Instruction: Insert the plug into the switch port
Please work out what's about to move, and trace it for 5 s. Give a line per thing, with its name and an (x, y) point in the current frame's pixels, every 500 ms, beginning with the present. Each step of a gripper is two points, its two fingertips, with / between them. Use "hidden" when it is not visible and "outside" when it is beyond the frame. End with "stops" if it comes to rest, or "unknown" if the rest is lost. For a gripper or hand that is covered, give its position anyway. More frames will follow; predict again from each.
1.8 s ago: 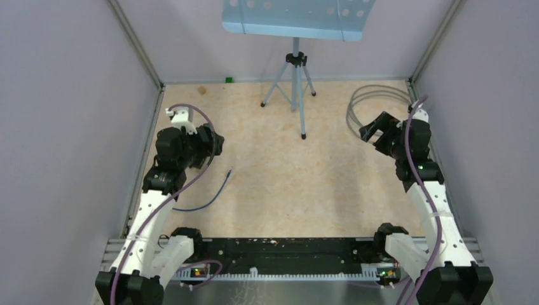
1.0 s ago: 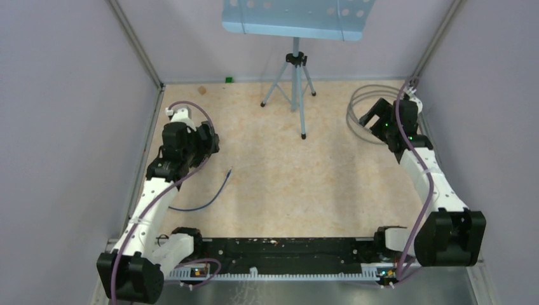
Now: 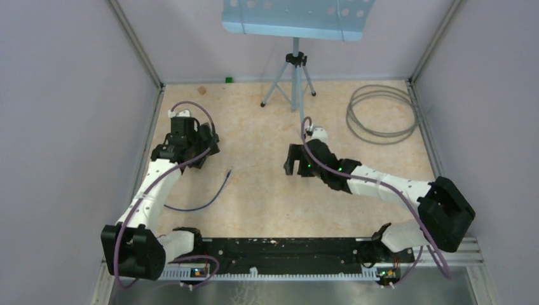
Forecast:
blue ethernet cable: (202, 206) (202, 206) (202, 206) (211, 207) (235, 209) (262, 208) (262, 208) (262, 207) (268, 204) (293, 183) (310, 169)
robot's left gripper: (192, 157)/(215, 148) (181, 149)/(203, 139) (180, 145)/(201, 133) (181, 144)/(202, 133) (179, 140)/(200, 129) (176, 141)/(197, 130) (177, 144)/(199, 133) (176, 151)/(197, 138) (176, 153)/(197, 140) (200, 122)/(217, 114) (215, 101)/(223, 110)
robot's right gripper: (286, 165)/(307, 165) (241, 172)/(256, 174) (222, 177)/(235, 178) (224, 173)/(226, 173) (276, 163)/(278, 163) (308, 162)/(330, 159) (238, 177)/(254, 165) (224, 201)/(236, 192) (229, 201)/(230, 201) (257, 167)/(258, 166) (286, 159)/(287, 158)

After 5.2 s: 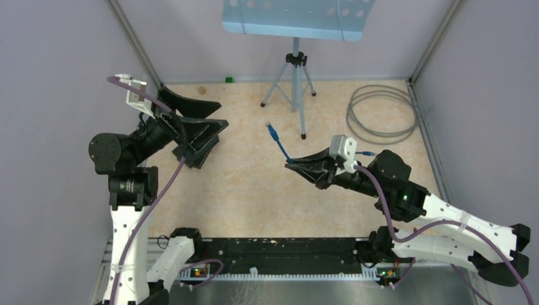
blue ethernet cable: (313, 167) (318, 152) (332, 140) (332, 139) (327, 144) (312, 168) (307, 189) (303, 197) (306, 198) (318, 183) (313, 191)
robot's left gripper: (219, 102)/(225, 117) (257, 105)/(264, 114) (260, 94)/(273, 90) (270, 98)/(282, 94) (277, 99)/(279, 99) (280, 121)/(281, 123) (277, 146)/(276, 150) (276, 153)/(275, 158) (272, 141)/(266, 177) (263, 131)/(262, 170) (272, 138)/(271, 162)
robot's right gripper: (286, 162)/(286, 161) (287, 146)/(288, 145) (291, 123)/(292, 122) (291, 118)/(291, 118) (285, 125)/(286, 125) (274, 156)/(287, 132) (269, 166)/(274, 145) (262, 166)/(263, 158) (271, 159)/(271, 157) (280, 150)/(281, 149) (268, 163)/(269, 162)

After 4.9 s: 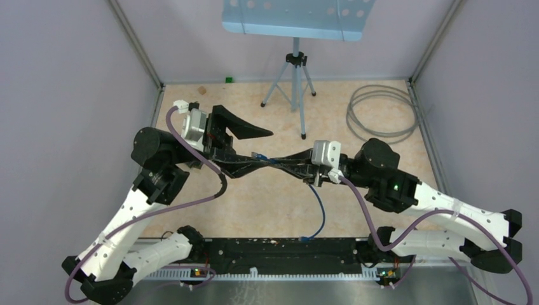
blue ethernet cable: (313, 190) (312, 193) (311, 193) (308, 192) (304, 192) (303, 189) (309, 187) (318, 189) (321, 196) (322, 200) (322, 201)
black network switch: (197, 147) (197, 147) (197, 147) (197, 147) (197, 147) (197, 147) (197, 147) (197, 147) (197, 147) (202, 151) (219, 160)
robot's left gripper: (271, 133)/(271, 160) (271, 145)/(269, 167) (270, 155)/(269, 157) (270, 150)/(270, 153) (268, 153)/(268, 155) (266, 126)/(268, 164) (206, 89)/(232, 91) (188, 130)/(207, 122) (184, 132)/(202, 125) (190, 147)/(207, 139) (209, 149)/(224, 144)
robot's right gripper: (269, 162)/(269, 161) (268, 162)/(269, 161) (268, 162)/(269, 161) (268, 171)/(270, 154) (259, 166)/(261, 152) (259, 158)/(259, 156) (283, 139)/(284, 138) (286, 149)/(287, 148) (288, 156)/(289, 155) (287, 159)/(288, 158) (287, 160)/(287, 159)

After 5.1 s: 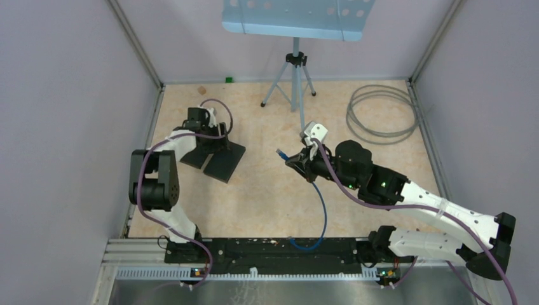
blue ethernet cable: (322, 201) (322, 201) (325, 205) (329, 204) (331, 196) (330, 192) (321, 213) (316, 230) (305, 237) (301, 233) (299, 230)
black network switch: (224, 162) (230, 163) (234, 166) (252, 170) (257, 172) stops
robot's left gripper: (216, 152)/(231, 148) (220, 153)/(238, 151) (225, 157)/(243, 156) (251, 159)/(265, 160) (255, 159)/(269, 161) (247, 160)/(264, 161) (244, 161)/(262, 161) (243, 156)/(261, 156) (245, 157)/(262, 157) (249, 157)/(265, 158) (253, 154)/(269, 156)
robot's right gripper: (287, 161)/(288, 160) (288, 160)/(288, 160) (290, 163)/(291, 163) (302, 161)/(303, 161) (315, 143)/(315, 142) (314, 140)/(315, 139) (305, 161)/(305, 160) (298, 184)/(299, 184) (290, 189)/(291, 189) (286, 187)/(287, 187) (281, 184)/(282, 183)

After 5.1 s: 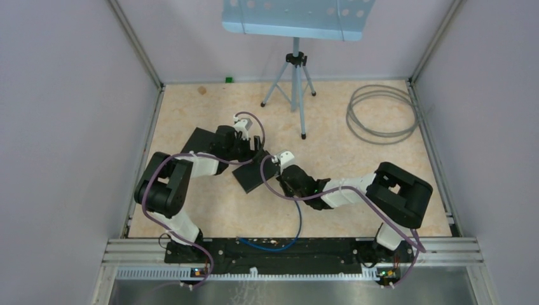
blue ethernet cable: (299, 229) (299, 229) (299, 229) (299, 228) (300, 226) (301, 223) (304, 221) (307, 221) stops
robot's right gripper: (282, 183)/(283, 183) (283, 183)/(284, 182) (282, 182)/(282, 182) (282, 181)/(283, 180) (282, 178)/(282, 177) (281, 177)/(282, 176) (285, 172)/(286, 172) stops

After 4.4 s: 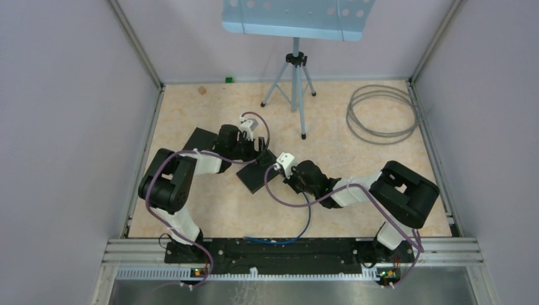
blue ethernet cable: (307, 224) (309, 222) (311, 219) (314, 214) (315, 209) (321, 205) (323, 211) (311, 227) (309, 225) (315, 221) (319, 217)
black network switch: (259, 171) (259, 170) (259, 168) (259, 166) (261, 164) (265, 166) (259, 168) (255, 175) (257, 182) (261, 178) (270, 173)
robot's left gripper: (261, 156)/(274, 159) (263, 156)/(274, 159) (264, 155)/(275, 160) (264, 153)/(275, 158) (263, 151)/(274, 157) (265, 153)/(276, 159) (265, 154)/(276, 160) (273, 158)/(285, 167) (258, 161)/(274, 168) (253, 165)/(270, 170) (230, 156)/(249, 155)
robot's right gripper: (286, 178)/(287, 178) (286, 176)/(286, 175) (286, 173)/(287, 173) (286, 168)/(287, 167) (286, 166)/(286, 165) (291, 163)/(291, 163) (286, 173)/(286, 172) (277, 189)/(277, 189) (288, 176)/(289, 175) (288, 177)/(288, 176) (296, 174)/(297, 173)

